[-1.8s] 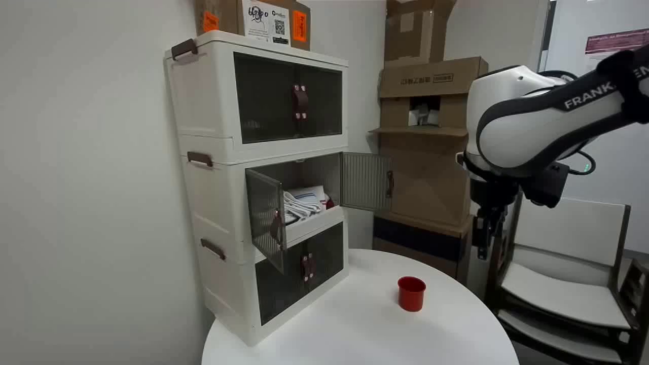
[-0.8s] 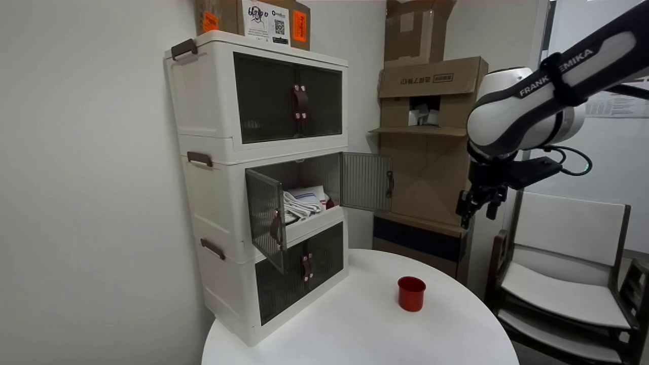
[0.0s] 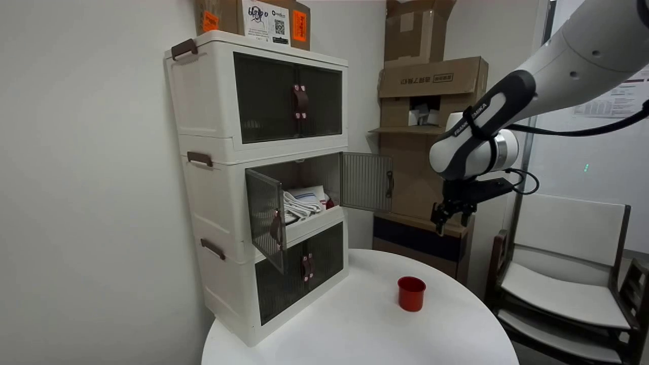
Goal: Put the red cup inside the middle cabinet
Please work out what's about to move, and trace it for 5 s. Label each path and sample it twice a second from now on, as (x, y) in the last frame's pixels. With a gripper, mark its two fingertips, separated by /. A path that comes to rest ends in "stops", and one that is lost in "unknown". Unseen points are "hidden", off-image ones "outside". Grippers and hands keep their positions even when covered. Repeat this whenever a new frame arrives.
red cup: (411, 294) (411, 294) (411, 294) (411, 294) (411, 294) (411, 294) (411, 294) (411, 294) (411, 293) (407, 280) (408, 259)
gripper: (464, 225)/(442, 234) (473, 244)/(452, 253) (470, 255)/(448, 264) (464, 264)/(438, 269) (456, 273)/(430, 276) (451, 282)/(424, 284) (445, 287)/(419, 288) (439, 293)/(421, 294) (427, 293)/(425, 293) (420, 280)/(418, 280) (422, 257)/(420, 257)

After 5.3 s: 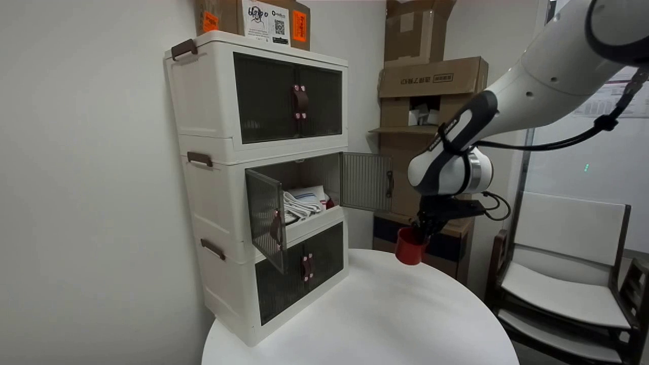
red cup: (411, 246) (385, 217) (353, 200) (331, 194) (321, 194) (312, 192) (304, 188) (296, 187) (291, 189) (287, 192) (281, 193)
gripper: (424, 244)/(422, 244) (398, 212)/(397, 213) (363, 192)/(362, 193) (338, 190)/(336, 190) (328, 191)/(326, 191) (327, 193)/(326, 193) (319, 188)/(317, 188) (307, 190)/(306, 190) (304, 193)/(302, 192) (301, 201)/(300, 200) (291, 200)/(290, 199)

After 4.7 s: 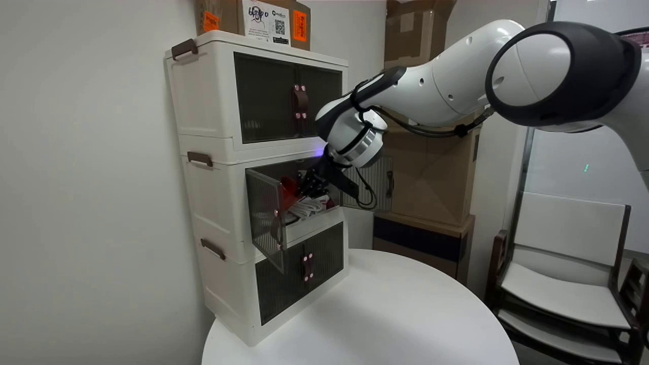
red cup: (285, 194) (278, 193) (272, 196) (270, 197) hidden hidden hidden hidden hidden hidden hidden
gripper: (297, 201)/(295, 200) (287, 201)/(286, 200) (282, 205)/(281, 204) (276, 206)/(275, 206) (274, 205)/(268, 201) (282, 207)/(265, 195) (291, 203)/(271, 189) (299, 202)/(279, 190) (326, 190)/(305, 186) (344, 198)/(326, 206) (360, 199)/(342, 215)

